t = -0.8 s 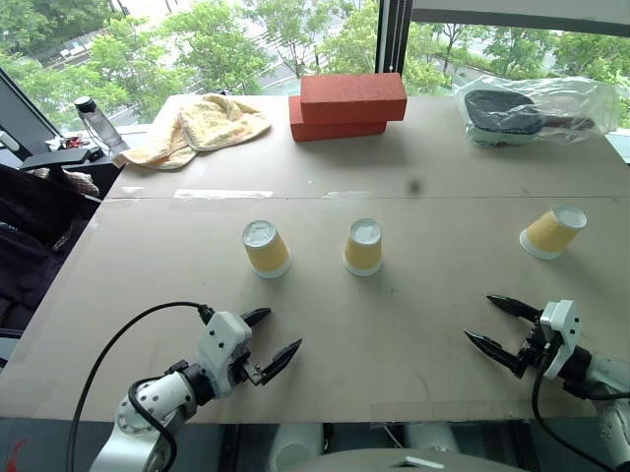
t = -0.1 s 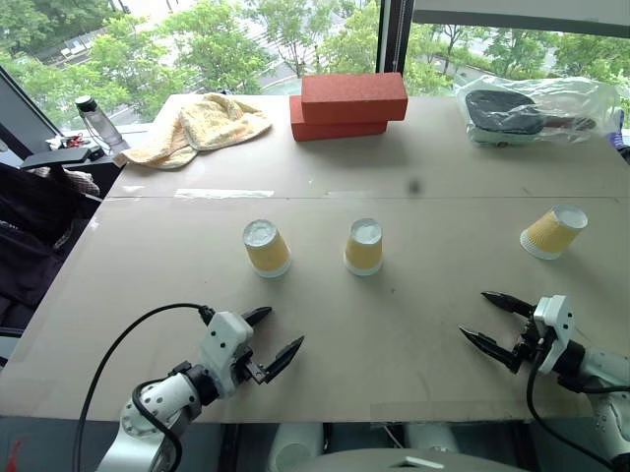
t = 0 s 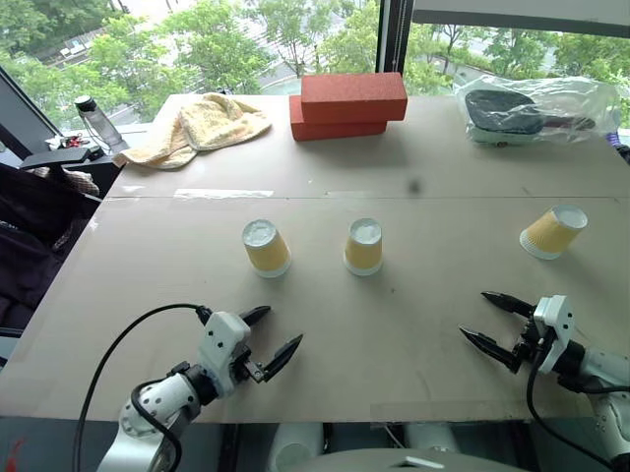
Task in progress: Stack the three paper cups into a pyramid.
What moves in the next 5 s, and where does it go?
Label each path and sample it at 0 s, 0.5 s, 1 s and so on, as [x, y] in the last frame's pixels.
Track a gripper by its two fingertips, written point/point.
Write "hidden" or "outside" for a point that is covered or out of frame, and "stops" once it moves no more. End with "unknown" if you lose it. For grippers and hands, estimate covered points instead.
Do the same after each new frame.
yellow paper cup: [267, 249] [267, 249] [267, 247] [311, 273] [355, 300] stops
yellow paper cup: [363, 247] [363, 247] [363, 247] [363, 247] [363, 247] [363, 247] [361, 245] [387, 253] [405, 289] [401, 308] [402, 308]
left gripper: [271, 307]/[303, 334] [252, 254]/[287, 278] [244, 224]/[277, 241] [299, 247]/[321, 270] [348, 265]/[363, 306] [309, 257]/[324, 307] [251, 249]/[271, 295] [273, 237]/[290, 287] [308, 237]/[312, 293] [325, 231]/[326, 287] [344, 207]/[353, 257]
right gripper: [480, 293]/[459, 327] [453, 267]/[436, 311] [438, 252]/[422, 303] [439, 254]/[423, 305] [437, 248]/[417, 294] [409, 225]/[384, 263] [369, 211]/[347, 243] [398, 225]/[375, 251] [419, 259]/[395, 290] [438, 268]/[412, 296] [498, 246]/[469, 257]

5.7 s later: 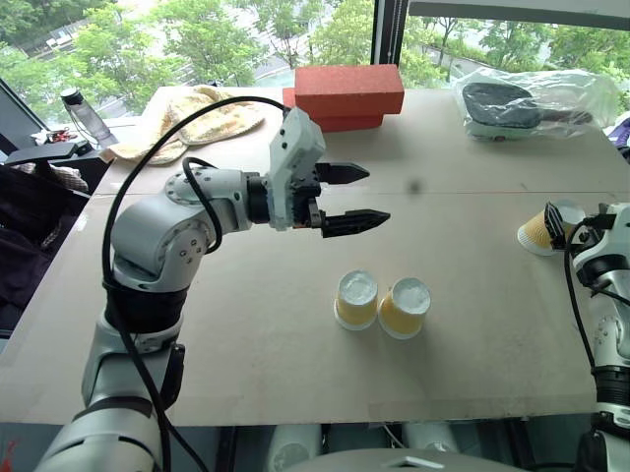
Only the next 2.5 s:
yellow paper cup: [552, 231] [532, 214] [506, 194] [453, 221] [427, 251] [401, 281]
left gripper: [370, 174]/[391, 215] [362, 193]/[377, 240] [349, 215]/[357, 268] [326, 232]/[332, 289] [314, 251]/[317, 311] [302, 270]/[302, 333]
right gripper: [581, 215]/[548, 203] [561, 194]/[524, 191] [537, 167]/[494, 177] [477, 180]/[444, 212] [446, 200]/[425, 247] [414, 219]/[406, 281]

